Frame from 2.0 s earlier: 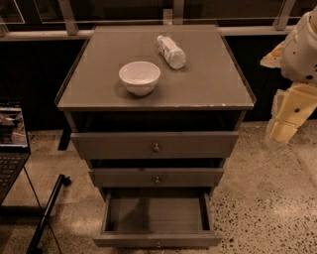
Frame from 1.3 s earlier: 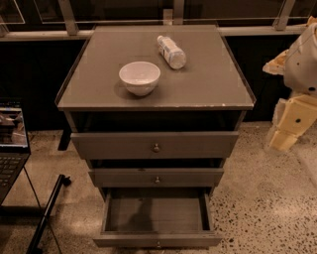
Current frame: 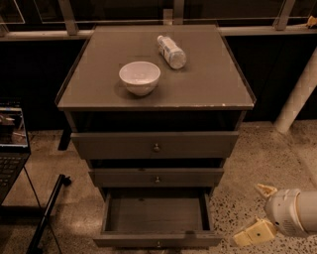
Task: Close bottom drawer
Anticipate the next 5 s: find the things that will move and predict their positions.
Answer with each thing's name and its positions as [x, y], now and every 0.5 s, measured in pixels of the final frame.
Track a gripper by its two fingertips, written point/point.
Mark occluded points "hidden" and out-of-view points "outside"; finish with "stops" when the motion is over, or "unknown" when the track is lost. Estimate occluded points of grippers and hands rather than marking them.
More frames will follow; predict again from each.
robot gripper with yellow fingers: [256, 186]/[233, 242] [243, 195]/[229, 228] [237, 203]/[231, 218] [233, 209]/[232, 214] [228, 214]/[227, 219] [223, 218]/[222, 223] [215, 223]/[214, 227] [207, 229]/[207, 234] [205, 232]/[204, 237] [206, 239]/[205, 243] [208, 244]/[207, 249]

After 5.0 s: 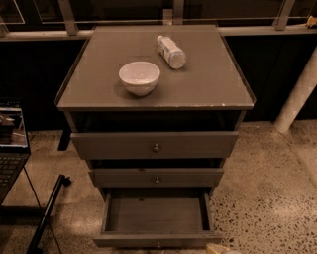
gray wooden drawer: [158, 216] [158, 216] [158, 216] [158, 215] [158, 210] [158, 206] [158, 202] [158, 196] [158, 194] [158, 192] [158, 190]
robot gripper with yellow fingers: [208, 244]/[207, 249] [207, 248]/[206, 252] [205, 250]/[204, 252] [200, 244]/[199, 248] [198, 239]/[198, 243] [197, 230]/[197, 234] [197, 226]/[196, 230] [194, 217]/[193, 221] [193, 215]/[193, 219] [195, 213]/[195, 216] [197, 210]/[196, 214]

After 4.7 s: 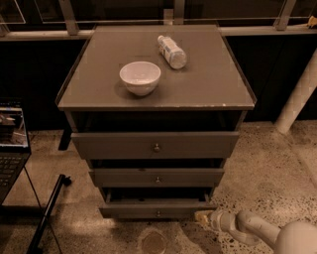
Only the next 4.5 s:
gray wooden drawer: [158, 191] [158, 189] [158, 187] [158, 185] [158, 183] stops
robot gripper with yellow fingers: [195, 212]/[195, 216] [198, 209]/[197, 213] [199, 206]/[199, 210] [200, 203]/[199, 207] [201, 200]/[200, 204] [201, 199]/[201, 203] [203, 200]/[202, 204] [204, 202]/[204, 205] stops

